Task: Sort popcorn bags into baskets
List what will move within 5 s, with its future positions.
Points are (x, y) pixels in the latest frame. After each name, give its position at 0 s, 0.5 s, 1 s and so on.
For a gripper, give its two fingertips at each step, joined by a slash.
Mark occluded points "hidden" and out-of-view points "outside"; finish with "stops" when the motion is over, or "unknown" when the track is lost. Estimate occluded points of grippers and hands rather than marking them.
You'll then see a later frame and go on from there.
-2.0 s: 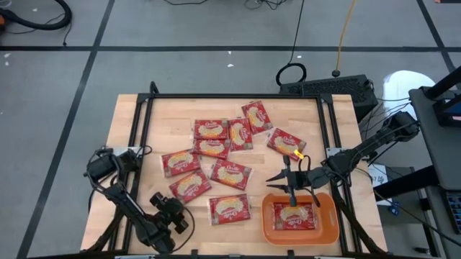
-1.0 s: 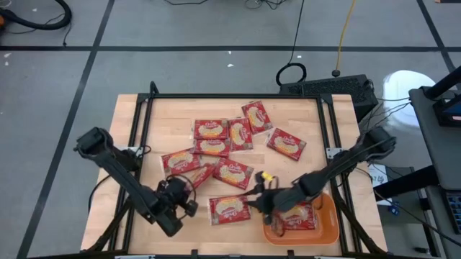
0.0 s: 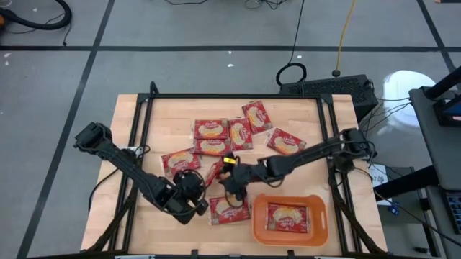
red popcorn bag: (210, 176) (208, 175) (210, 176) (212, 176) (223, 172) (243, 179) (275, 204) (290, 214) (290, 215) (287, 216) (283, 216)
robot's left gripper: (207, 188)/(207, 188) (207, 188)/(207, 188) (207, 187)/(207, 187) (211, 187)/(211, 187) (210, 183)/(216, 193) (205, 181)/(212, 191) (207, 172)/(215, 181) (210, 175)/(218, 184) (215, 179)/(223, 188) stops
robot's right gripper: (217, 180)/(215, 172) (213, 178)/(209, 170) (212, 180)/(209, 173) (212, 176)/(211, 174) (220, 173)/(219, 172) (250, 173)/(250, 172) (280, 197)/(280, 196) (291, 207)/(291, 206) (293, 207)/(293, 206) (288, 213)/(288, 210) (287, 227)/(286, 221)

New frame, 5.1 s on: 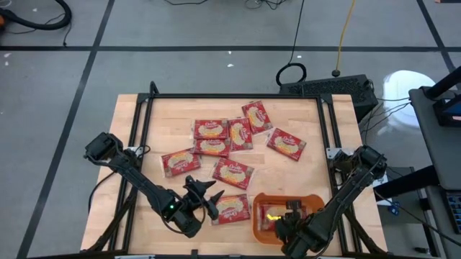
robot's left gripper: (217, 181)/(225, 191) (220, 194)/(226, 206) (220, 210)/(224, 223) (217, 217)/(221, 229) (212, 215)/(217, 226) (211, 213)/(216, 224) (198, 202)/(204, 213) (187, 175)/(192, 184) (184, 167)/(188, 177) (183, 164)/(186, 170) (186, 166)/(187, 167)
robot's right gripper: (287, 227)/(286, 221) (280, 213)/(280, 207) (276, 206)/(276, 201) (276, 199)/(276, 194) (275, 198)/(275, 193) (275, 200)/(275, 194) (275, 200)/(275, 194) (275, 200)/(275, 194) (275, 200)/(275, 195) (275, 200)/(275, 195) (276, 205)/(275, 199)

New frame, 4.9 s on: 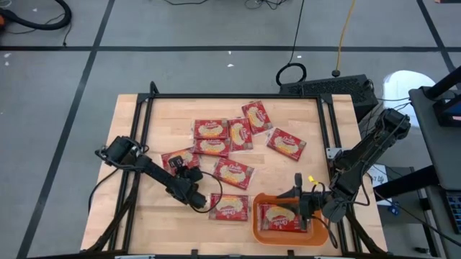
red popcorn bag: (181, 161) (192, 164) (204, 168) (217, 174) (227, 179) (235, 183) (242, 186) (249, 190) (260, 199) (268, 208) (283, 205)
robot's left gripper: (186, 167)/(186, 167) (192, 167)/(192, 167) (204, 171)/(204, 172) (221, 181)/(221, 181) (226, 184)/(226, 184) (231, 183)/(231, 184) (230, 177)/(234, 190) (222, 178)/(230, 195) (221, 188)/(228, 199) (231, 202)/(238, 218) (238, 209)/(244, 227)
robot's right gripper: (276, 204)/(275, 198) (273, 201)/(273, 195) (260, 197)/(260, 188) (243, 193)/(243, 183) (234, 187)/(233, 174) (234, 184)/(233, 178) (236, 185)/(235, 184) (253, 188)/(253, 187) (267, 200)/(267, 199) (278, 208)/(277, 207) (294, 203)/(293, 202)

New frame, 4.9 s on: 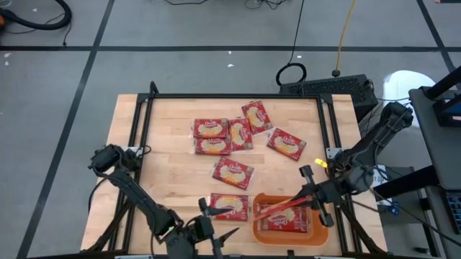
red popcorn bag: (282, 207) (284, 198) (283, 190) (277, 185) (274, 182) (267, 181) (267, 181) (266, 182) (266, 185) (266, 189) (267, 193)
robot's left gripper: (234, 210)/(240, 228) (247, 195)/(254, 216) (263, 181)/(268, 201) (265, 185)/(266, 189) (261, 185)/(262, 188) (257, 183)/(257, 185) (257, 183)/(257, 185) (252, 185)/(253, 188) (253, 185)/(253, 188) (253, 185)/(253, 188) (253, 180)/(257, 196)
robot's right gripper: (291, 205)/(290, 204) (297, 190)/(296, 189) (291, 190)/(291, 189) (287, 183)/(286, 182) (286, 177)/(286, 169) (291, 178)/(293, 165) (271, 190)/(271, 178) (267, 195)/(266, 183) (265, 190)/(264, 177) (263, 186)/(262, 183) (272, 192)/(271, 191)

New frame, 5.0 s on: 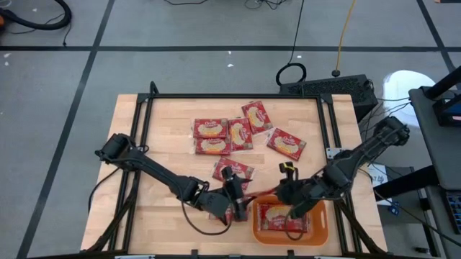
red popcorn bag: (267, 193) (274, 200) (282, 207) (288, 213) stops
robot's left gripper: (253, 180)/(257, 196) (245, 184)/(251, 199) (240, 179)/(246, 189) (242, 179)/(246, 188) (242, 181)/(246, 188) (242, 182)/(246, 189) (237, 185)/(242, 192) (219, 195)/(223, 202) (213, 222)/(214, 230) (211, 212)/(213, 223) (211, 211)/(212, 213)
robot's right gripper: (272, 192)/(271, 191) (293, 202)/(293, 201) (292, 213)/(292, 212) (290, 209)/(290, 208) (288, 216)/(288, 213) (288, 231)/(287, 221) (281, 220)/(280, 210) (278, 199)/(279, 190) (278, 201)/(279, 192) (280, 205)/(280, 195) (280, 206)/(280, 197)

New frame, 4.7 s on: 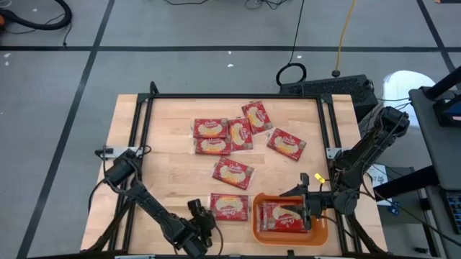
red popcorn bag: (229, 207) (230, 201) (234, 191) (242, 175) (243, 172) (243, 172) (243, 172) (243, 173) (243, 176) (243, 177) (249, 179)
robot's left gripper: (210, 209)/(213, 220) (213, 208)/(213, 209) (217, 195)/(217, 195) (228, 184)/(228, 184) (230, 182)/(230, 183) (230, 183)/(230, 183) (230, 182)/(230, 182) (231, 183)/(231, 183) (231, 183)/(232, 183) (232, 182)/(233, 183) (239, 180)/(243, 188)
robot's right gripper: (281, 206)/(280, 196) (281, 209)/(280, 199) (270, 208)/(270, 198) (245, 198)/(245, 190) (241, 191)/(241, 183) (239, 192)/(238, 183) (240, 185)/(238, 177) (241, 177)/(239, 167) (239, 177)/(237, 171) (237, 175)/(237, 173) (240, 176)/(240, 175)

